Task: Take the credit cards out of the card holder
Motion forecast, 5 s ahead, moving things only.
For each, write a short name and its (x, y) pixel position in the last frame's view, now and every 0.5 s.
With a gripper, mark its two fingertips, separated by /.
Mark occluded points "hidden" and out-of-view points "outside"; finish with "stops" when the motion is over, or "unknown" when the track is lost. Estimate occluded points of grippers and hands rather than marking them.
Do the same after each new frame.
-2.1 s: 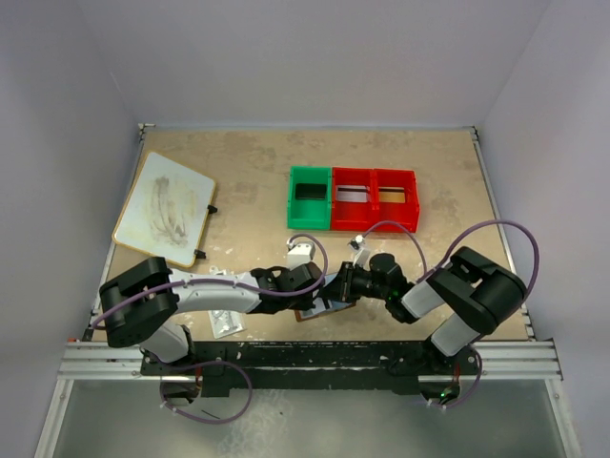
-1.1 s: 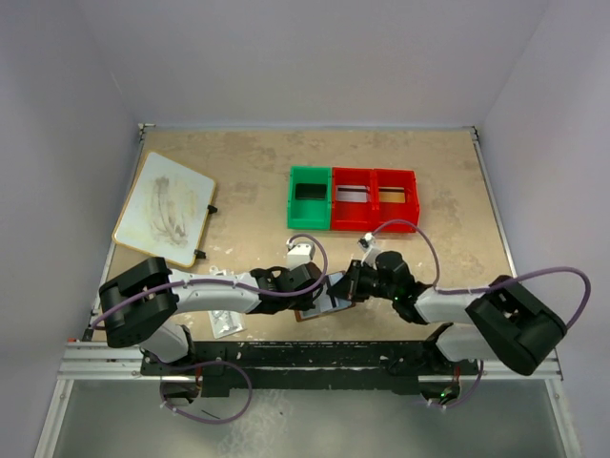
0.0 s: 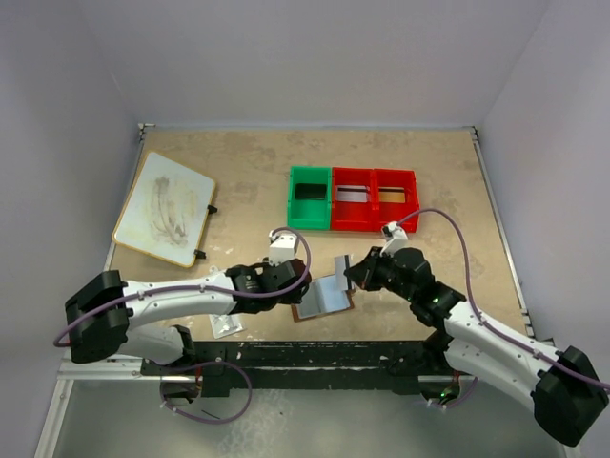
silver credit card: (343, 272) (356, 237) (360, 201) hidden hidden hidden hidden hidden hidden hidden hidden
robot's left gripper: (284, 287)/(299, 288) (232, 251)/(263, 251) (211, 242)/(242, 240) (203, 239)/(235, 235) (202, 238)/(235, 235) (202, 239)/(235, 235) (200, 238)/(232, 235) (202, 239)/(233, 236) (204, 240)/(234, 238) stops
robot's right gripper: (345, 271)/(345, 271) (359, 237)/(359, 237) (360, 200)/(360, 200) (352, 190)/(352, 190) (359, 194)/(359, 194) (355, 185)/(355, 185) (356, 187)/(356, 187) (360, 195)/(362, 186) (360, 195)/(363, 183) stops

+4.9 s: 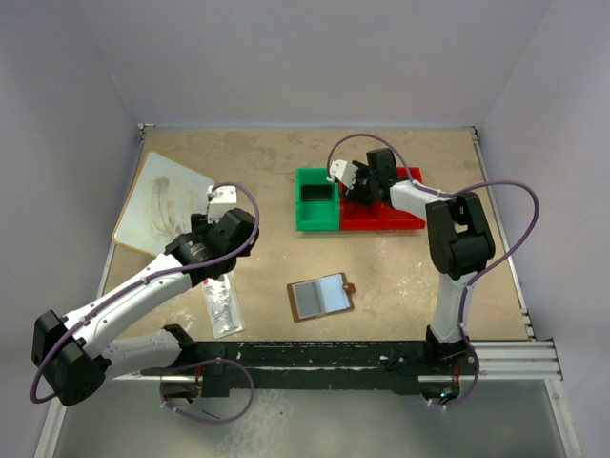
robot's left gripper: (207, 240)/(236, 239) (207, 240)/(237, 239) (197, 236)/(228, 232) (187, 236)/(220, 229) (184, 237)/(217, 230) stops
robot's right gripper: (359, 197)/(365, 180) (360, 183)/(369, 165) (361, 159)/(381, 153) (318, 242)/(337, 238) (296, 291)/(319, 285) (289, 297)/(313, 291) (291, 300)/(315, 294) (295, 300)/(317, 295) (293, 298)/(314, 295) (290, 294)/(312, 291) (289, 293)/(306, 291)

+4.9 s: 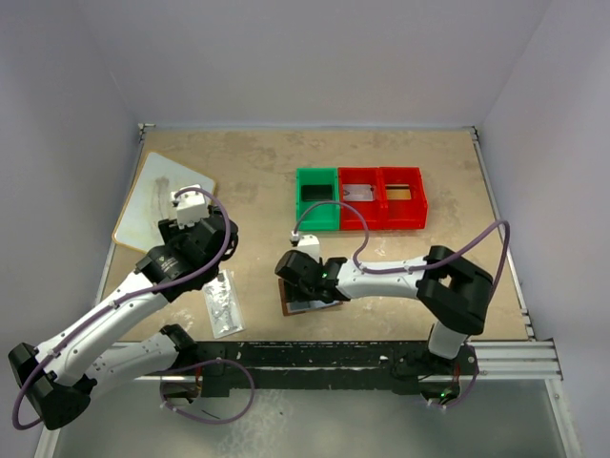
robot's left gripper: (182, 238)/(215, 229) (208, 247)/(236, 241) (254, 283)/(269, 279) (270, 278)/(281, 272) (278, 280)/(287, 275) (280, 280)/(287, 276) (285, 283)/(289, 281) (288, 284)/(290, 283) (300, 284)/(305, 282) (308, 289)/(314, 287) (311, 291)/(325, 287)
robot's right gripper: (289, 293)/(307, 290) (289, 290)/(304, 289) (287, 289)/(303, 288) (287, 289)/(302, 288) (286, 289)/(301, 288) (286, 289)/(301, 288) (286, 290)/(301, 289) (286, 284)/(305, 283) (319, 273)/(339, 276) (325, 270)/(344, 274) (331, 273)/(351, 278)

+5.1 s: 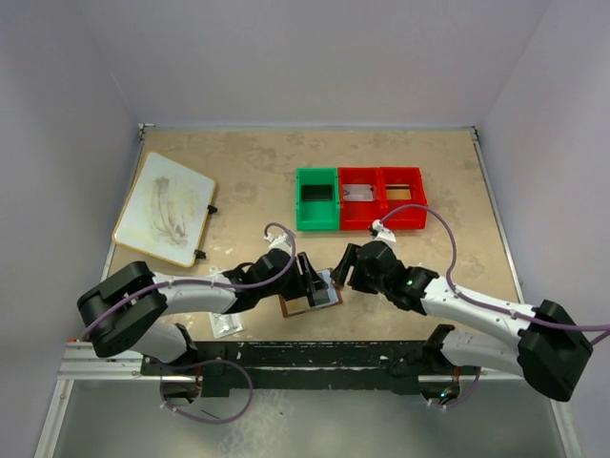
black credit card: (319, 290) (317, 290) (316, 290) (314, 289) (311, 285) stops
robot's left gripper: (313, 290)/(327, 286) (308, 284)/(324, 281) (281, 278)/(300, 275) (277, 276)/(296, 274) (275, 286)/(290, 284) (268, 267)/(288, 264) (277, 278)/(295, 277) (297, 308)/(311, 307) (299, 304)/(315, 304) (291, 277)/(302, 277) (295, 280)/(302, 281)
robot's right gripper: (332, 274)/(352, 279) (334, 281)/(351, 286) (325, 289)/(340, 293) (323, 298)/(337, 302) (319, 283)/(337, 288) (328, 295)/(346, 299) (315, 290)/(331, 296) (301, 262)/(316, 266) (315, 257)/(334, 260) (313, 284)/(322, 288) (311, 287)/(318, 292)

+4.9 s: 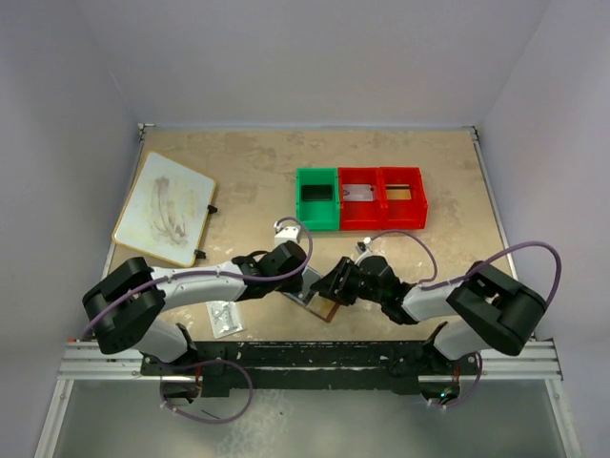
black credit card: (308, 286) (308, 286) (312, 288) (317, 291) (318, 289) (325, 283) (330, 254) (327, 217) hidden hidden hidden
robot's left gripper: (294, 280)/(302, 281) (297, 281)/(303, 282) (296, 283)/(301, 283) (297, 283)/(301, 284) (296, 283)/(300, 283) (291, 283)/(294, 283) (284, 274)/(289, 274) (255, 268)/(275, 266) (243, 271)/(269, 266) (238, 273)/(265, 269) (236, 274)/(263, 269)
robot's right gripper: (311, 287)/(319, 292) (313, 289)/(315, 291) (317, 293)/(317, 293) (316, 292)/(318, 294) (319, 291)/(319, 291) (328, 285)/(328, 285) (337, 265)/(337, 265) (324, 200)/(324, 200) (323, 195)/(323, 195) stops

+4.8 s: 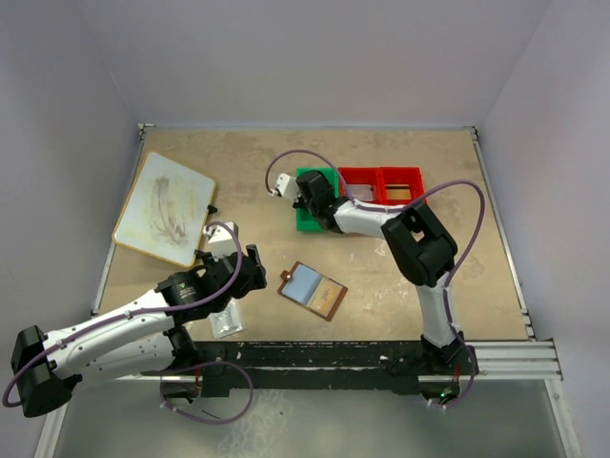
robot's left gripper: (236, 274)/(263, 269) (236, 274)/(263, 269) (236, 274)/(263, 269) (235, 274)/(262, 269) (235, 274)/(262, 269) (235, 275)/(262, 270) (235, 274)/(262, 270) (234, 273)/(260, 268) (248, 287)/(272, 283) (273, 301)/(292, 297) (285, 293)/(301, 290)
robot's right gripper: (320, 193)/(320, 192) (323, 192)/(324, 190) (323, 195)/(324, 191) (319, 198)/(321, 194) (313, 199)/(316, 193) (313, 199)/(316, 194) (314, 196)/(317, 190) (322, 170)/(329, 166) (325, 235)/(334, 229) (323, 267)/(331, 264) (326, 289)/(333, 288)

